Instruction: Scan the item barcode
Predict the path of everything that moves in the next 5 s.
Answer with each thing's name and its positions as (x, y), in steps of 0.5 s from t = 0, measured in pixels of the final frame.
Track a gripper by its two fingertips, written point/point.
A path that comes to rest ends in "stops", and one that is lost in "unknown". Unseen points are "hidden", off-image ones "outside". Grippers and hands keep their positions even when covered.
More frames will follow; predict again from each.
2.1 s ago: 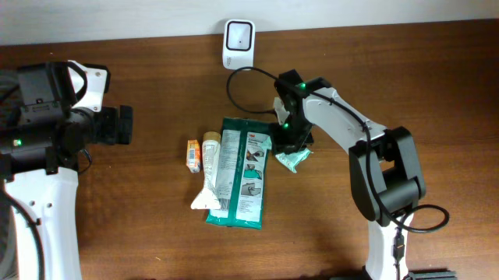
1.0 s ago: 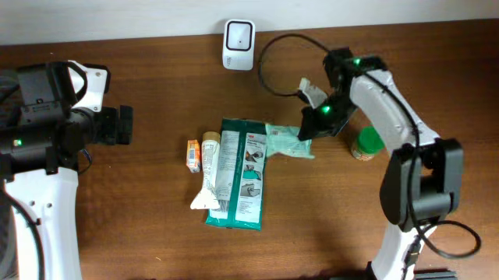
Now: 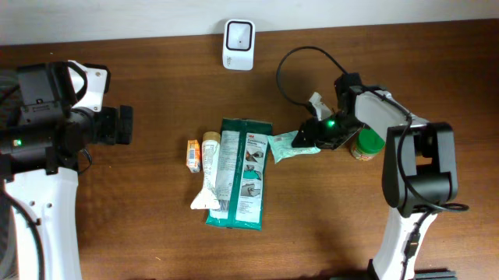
small mint-green packet: (294, 145) (290, 123) (280, 109) (253, 53) (247, 17) (259, 14) (330, 89) (380, 130) (387, 144) stops
robot's right gripper: (294, 145)/(306, 146) (301, 122)/(301, 122) (303, 135)/(303, 135) (270, 23)/(270, 23) (252, 20)/(252, 20) (268, 25)/(268, 24) (348, 111)/(348, 111) (383, 125)/(387, 126) (380, 132)/(416, 150) (344, 118)/(383, 126) (260, 138)/(275, 137)

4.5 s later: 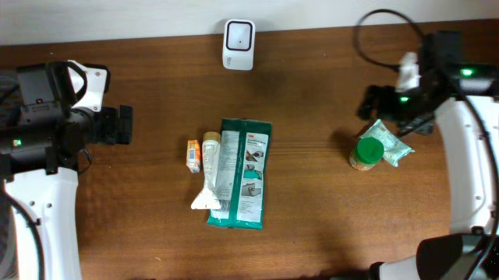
large green and white 3M pouch: (240, 173) (240, 173) (241, 173) (244, 172) (243, 171) (226, 172) (214, 174) (223, 185) (232, 195) (249, 168) (236, 167)
white tube with gold cap: (209, 172) (209, 172) (211, 172) (215, 172) (214, 172) (195, 172) (181, 173) stops
small orange carton: (193, 156) (193, 156) (193, 156) (193, 156) (191, 156) (175, 156) (162, 157) stops
robot's right gripper: (356, 116)/(396, 127) (262, 138)/(282, 138) (242, 169)/(243, 169) (251, 169)/(255, 169) (254, 158)/(274, 159) (215, 169)/(227, 172) (235, 169)/(235, 169) (246, 178)/(252, 175) (220, 194)/(235, 190) (235, 157)/(250, 159) (265, 155)/(289, 155)

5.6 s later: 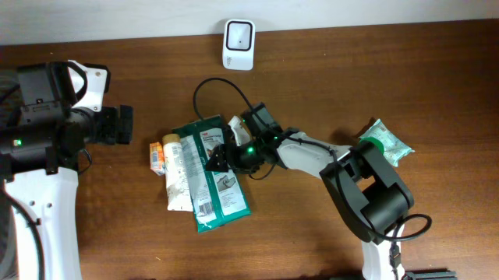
large green and white 3M pouch: (211, 174) (205, 181) (213, 183) (231, 181) (249, 180) (256, 180) (256, 180) (256, 180) (256, 180) (257, 179) (241, 180)
white tube with gold cap: (177, 173) (163, 176) (157, 177) stops
small orange carton: (157, 158) (146, 158) (141, 159) (141, 159) (141, 159) (141, 159) (141, 159) (141, 159) hidden hidden hidden
robot's left gripper: (78, 112)/(128, 117) (78, 112)/(128, 117) (78, 113)/(128, 117) (78, 112)/(128, 117) (78, 112)/(128, 117) (78, 112)/(128, 117) (78, 112)/(128, 117) (146, 123)/(157, 124) (223, 166)/(223, 166) (223, 158)/(223, 158) (223, 151)/(223, 151)
robot's right gripper: (207, 166)/(225, 168) (200, 180)/(201, 180) (258, 167)/(258, 167) (278, 170)/(278, 170) (256, 169)/(267, 166) (257, 165)/(268, 162) (269, 156)/(280, 155) (275, 155)/(287, 155) (274, 155)/(287, 155) (273, 155)/(288, 154) (247, 174)/(262, 177)

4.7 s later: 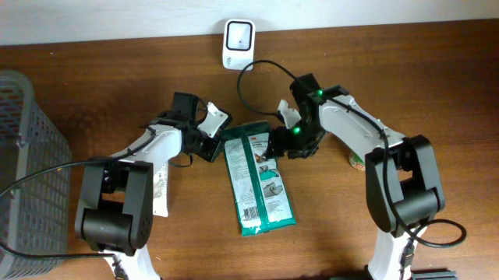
large green and white 3M pouch: (258, 178) (230, 181) (254, 165) (272, 145) (284, 131) (282, 93) (264, 31) (237, 16) (266, 35) (323, 89) (342, 150)
robot's left gripper: (223, 149)/(223, 149) (223, 151)/(223, 151) (181, 112)/(181, 112) (136, 110)/(171, 112) stops
robot's right gripper: (267, 157)/(286, 157) (233, 170)/(237, 170) (260, 160)/(260, 160) (278, 135)/(278, 135) (289, 129)/(290, 129) (287, 115)/(287, 115) (254, 10)/(254, 10) (238, 20)/(238, 20) (240, 25)/(240, 25) (337, 107)/(337, 107) (339, 147)/(356, 148)

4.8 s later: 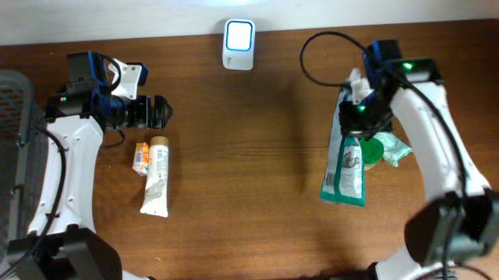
large green and white 3M pouch: (346, 147) (337, 155) (327, 163) stops
white tube with gold cap: (157, 177) (157, 177) (157, 177) (157, 177) (157, 177) (157, 177) (203, 162) (236, 151) (240, 150) (243, 148) (243, 143)
robot's left gripper: (135, 110)/(171, 111) (135, 110)/(171, 111) (135, 110)/(171, 111) (132, 109)/(168, 110) (65, 76)/(112, 74) stops
robot's right gripper: (344, 137)/(344, 137) (338, 132)/(364, 136) (324, 133)/(349, 135) (212, 135)/(240, 131) (164, 160)/(181, 151) (155, 183)/(168, 173) (213, 160)/(213, 160) (224, 171)/(238, 160) (259, 142)/(279, 133) (243, 167)/(265, 141) (252, 166)/(258, 157)

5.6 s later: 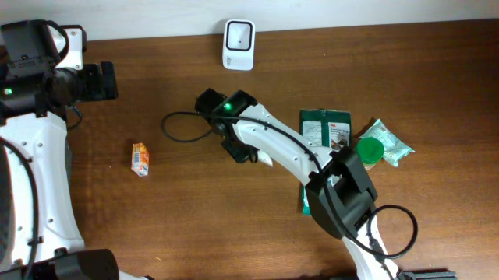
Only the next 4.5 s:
white tube with gold cap: (243, 138) (254, 139) (258, 140) (257, 142) (262, 144) (267, 145) stops
robot's right gripper: (256, 147)/(256, 146) (241, 146)/(260, 132) (266, 147)/(284, 144) (269, 144)/(269, 144) (240, 157)/(263, 143) (276, 124)/(277, 124) (266, 135)/(267, 134) (248, 148)/(249, 148) (284, 140)/(287, 139) (261, 162)/(282, 153)

